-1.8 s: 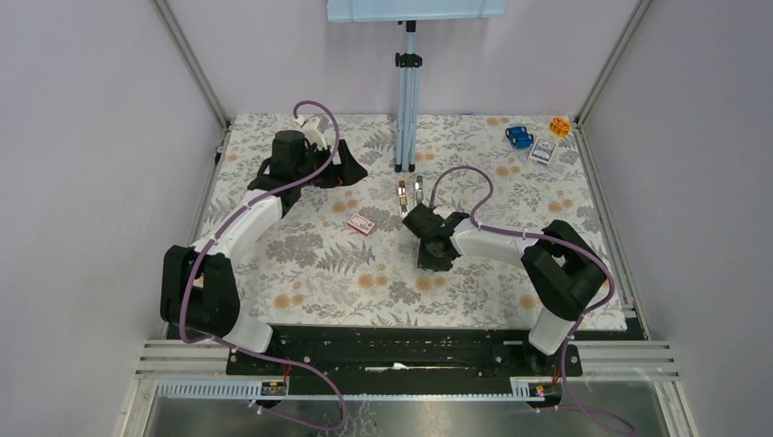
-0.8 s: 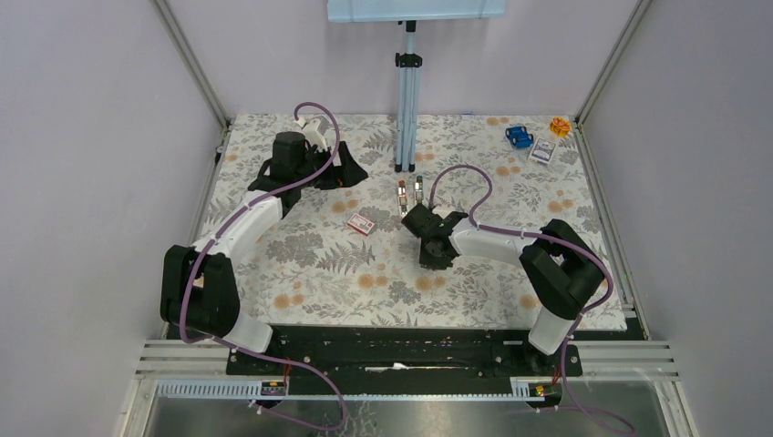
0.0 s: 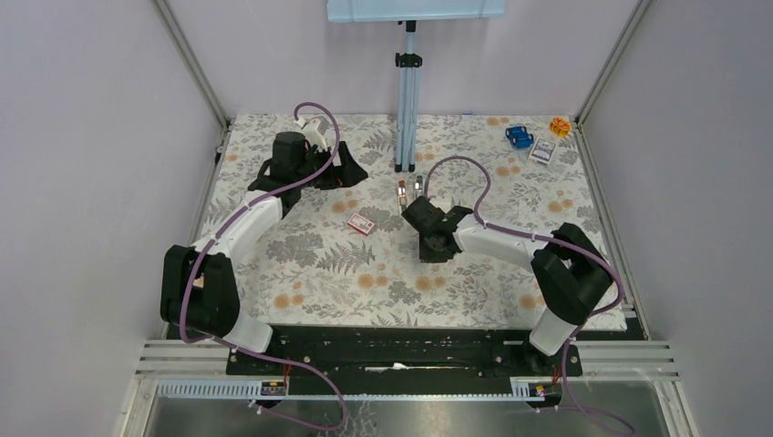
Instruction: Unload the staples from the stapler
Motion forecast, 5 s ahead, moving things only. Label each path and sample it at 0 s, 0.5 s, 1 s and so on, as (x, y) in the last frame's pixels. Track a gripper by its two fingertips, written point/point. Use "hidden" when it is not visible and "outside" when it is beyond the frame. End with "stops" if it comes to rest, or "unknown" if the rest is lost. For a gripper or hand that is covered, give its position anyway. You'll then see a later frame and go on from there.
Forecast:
robot's right gripper: (429, 259)/(433, 259) (445, 246)/(448, 245) (454, 249)/(458, 248) (452, 250)/(460, 247) (450, 248)/(460, 244) (449, 246)/(467, 240) (456, 242)/(465, 239) (434, 240)/(449, 238) (406, 239)/(422, 238) (411, 244)/(419, 243) (414, 244)/(417, 244)

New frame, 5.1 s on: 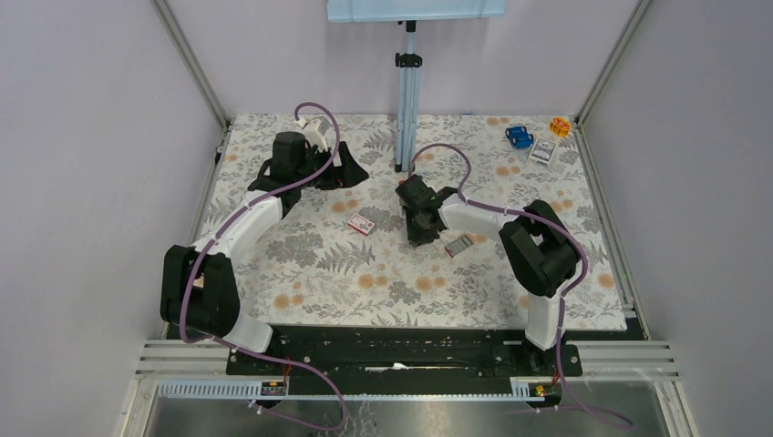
robot's right gripper: (414, 244)/(417, 244) (411, 240)/(418, 240) (414, 249)/(419, 249) (415, 249)/(417, 249) (444, 235)/(446, 235) (455, 245)/(457, 245) (458, 244)/(464, 244) (461, 239)/(468, 239) (476, 229)/(484, 231) (462, 224)/(473, 226) (467, 245)/(477, 246)

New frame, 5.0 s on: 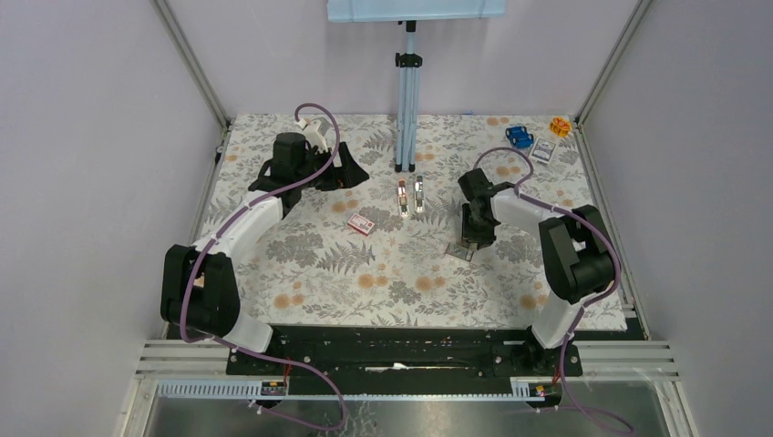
robot's left gripper: (345, 178)/(368, 175) (345, 178)/(368, 175) (345, 178)/(368, 175) (345, 178)/(368, 175) (344, 190)/(367, 185) (345, 204)/(369, 197) (347, 205)/(369, 198) (349, 204)/(369, 198) (351, 205)/(372, 200) (353, 206)/(373, 202) (357, 212)/(376, 208)
robot's right gripper: (467, 247)/(477, 247) (457, 246)/(469, 248) (442, 245)/(452, 245) (439, 241)/(453, 241) (442, 225)/(459, 225) (461, 247)/(478, 250) (468, 256)/(476, 257) (466, 257)/(472, 258) (465, 258)/(470, 259) stops

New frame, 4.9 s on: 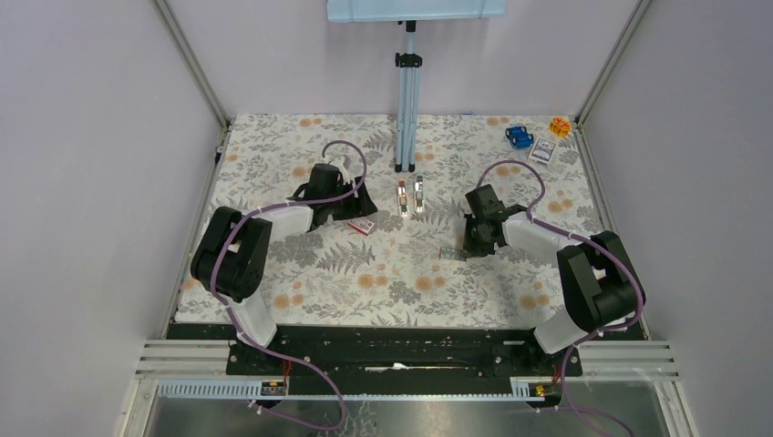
red and white staple box sleeve: (361, 223) (361, 223) (362, 224) (368, 226) (378, 230) (382, 231) stops
small grey tray of staples: (453, 254) (450, 254) (449, 253) (444, 251) (430, 241) (415, 234) (409, 232) (409, 230) stops
robot's left gripper: (357, 212)/(376, 208) (353, 212)/(372, 209) (348, 213)/(368, 210) (357, 222)/(376, 220) (367, 227)/(386, 226) (371, 228)/(389, 228) stops
robot's right gripper: (466, 255)/(466, 255) (465, 255)/(465, 255) (463, 254)/(463, 254) (460, 254)/(460, 254) (444, 241)/(444, 241) (429, 237)/(429, 237) (423, 235)/(423, 235) stops

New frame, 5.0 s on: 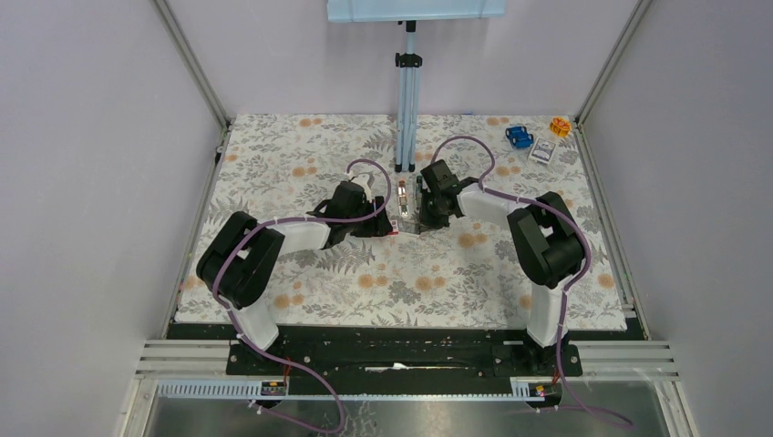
small grey tray of staples: (409, 226) (409, 226) (410, 227) (411, 231) (410, 232) (408, 234) (407, 233) (407, 232) (403, 233) (396, 233) (391, 233)
robot's right gripper: (420, 229)/(420, 229) (420, 229)/(420, 229) (421, 230)/(421, 230) (423, 233)/(423, 233) (423, 233)/(423, 233) (418, 235)/(418, 235) (420, 232)/(420, 232) (420, 232)/(420, 232) (415, 234)/(415, 234) (408, 233)/(408, 233) (401, 232)/(407, 233)

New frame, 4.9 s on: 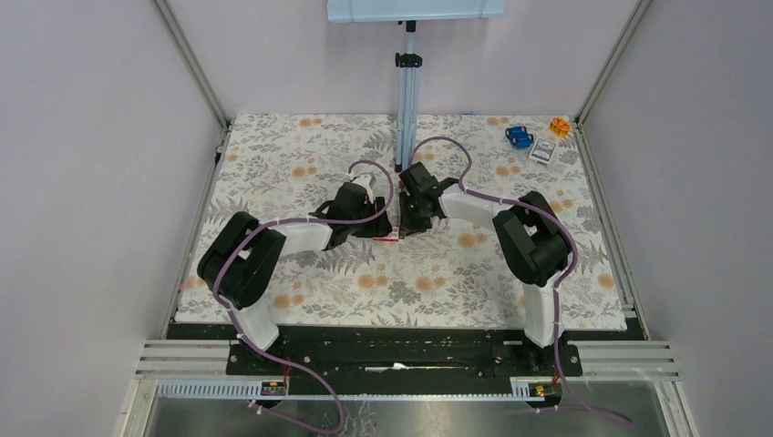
robot's left gripper: (375, 229)/(392, 229) (371, 229)/(391, 228) (356, 228)/(377, 226) (359, 231)/(366, 230) (366, 227)/(366, 227) (373, 225)/(373, 225) (380, 227)/(380, 227) (381, 229)/(381, 229) (350, 229)/(353, 228) (298, 200)/(327, 187) (292, 200)/(324, 189)
robot's right gripper: (401, 233)/(406, 233) (408, 222)/(412, 222) (412, 227)/(416, 227) (416, 232)/(417, 232) (415, 233)/(415, 233) (410, 239)/(410, 239) (406, 241)/(406, 241) (406, 241)/(406, 241) (439, 227)/(441, 226) (445, 218)/(464, 219) (484, 204)/(501, 219)

